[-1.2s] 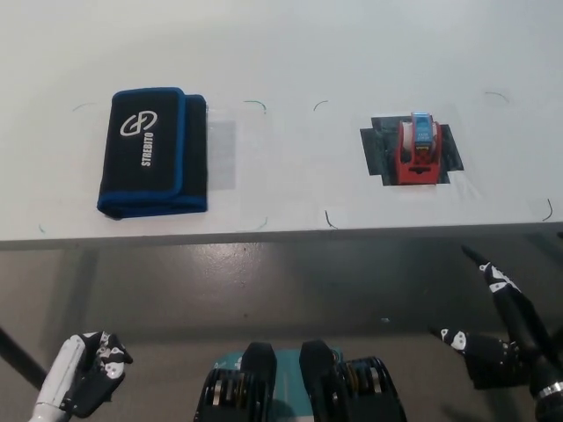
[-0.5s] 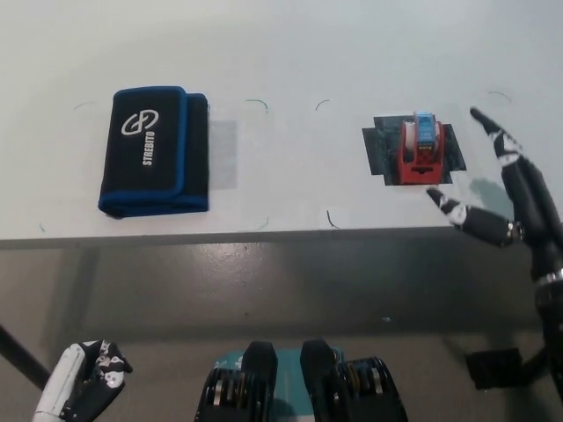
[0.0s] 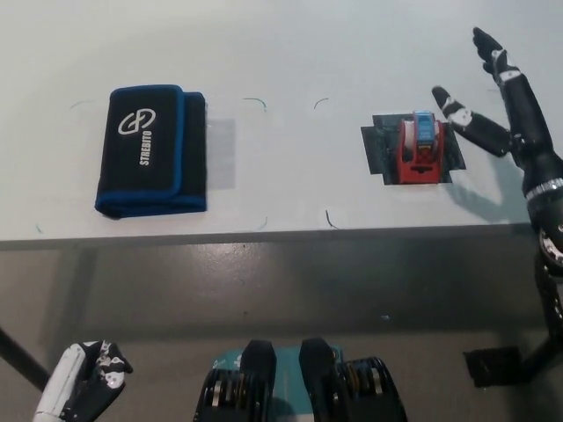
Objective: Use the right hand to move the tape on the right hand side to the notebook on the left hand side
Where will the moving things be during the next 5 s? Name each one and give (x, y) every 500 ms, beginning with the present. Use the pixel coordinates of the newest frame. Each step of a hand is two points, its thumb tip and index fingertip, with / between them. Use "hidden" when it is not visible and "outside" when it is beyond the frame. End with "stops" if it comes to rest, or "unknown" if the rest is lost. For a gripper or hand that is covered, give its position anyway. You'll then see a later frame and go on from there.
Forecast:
red tape dispenser: (420, 150) (420, 150) (420, 150) (420, 150) (417, 150) (405, 155) (367, 159) (324, 166) (289, 174) (254, 182) (254, 182)
left robot hand: (112, 347)/(131, 369) (112, 345)/(132, 367) (114, 341)/(133, 364) (114, 339)/(133, 362) (114, 333)/(134, 356) (114, 328)/(134, 351) (115, 322)/(135, 345) (117, 319)/(137, 342) stops
right robot hand: (435, 89)/(476, 29) (421, 55)/(457, 16) (418, 78)/(445, 51) (433, 84)/(459, 60) (410, 113)/(437, 88) (391, 139)/(417, 112) (352, 141)/(377, 114) (308, 144)/(331, 118) (272, 145)/(294, 118) (235, 144)/(255, 116) (275, 132)/(298, 96)

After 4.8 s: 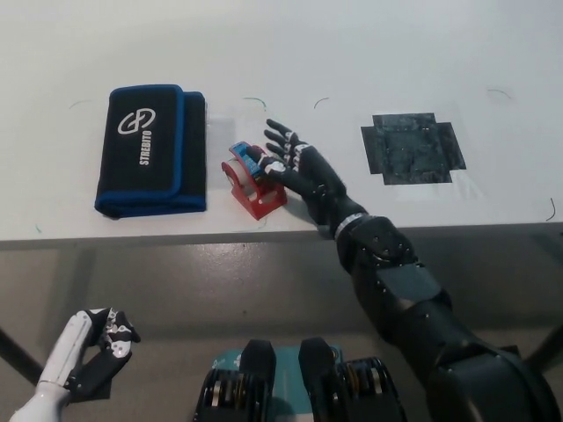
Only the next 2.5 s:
left robot hand: (120, 316)/(139, 340) (120, 316)/(139, 340) (120, 310)/(139, 334) (114, 281)/(134, 305) (119, 324)/(137, 348) (123, 320)/(141, 345)
right robot hand: (246, 149)/(267, 121) (318, 106)/(345, 59) (416, 201)/(447, 130) (437, 290)/(480, 200) (431, 332)/(467, 244) (433, 324)/(465, 231)

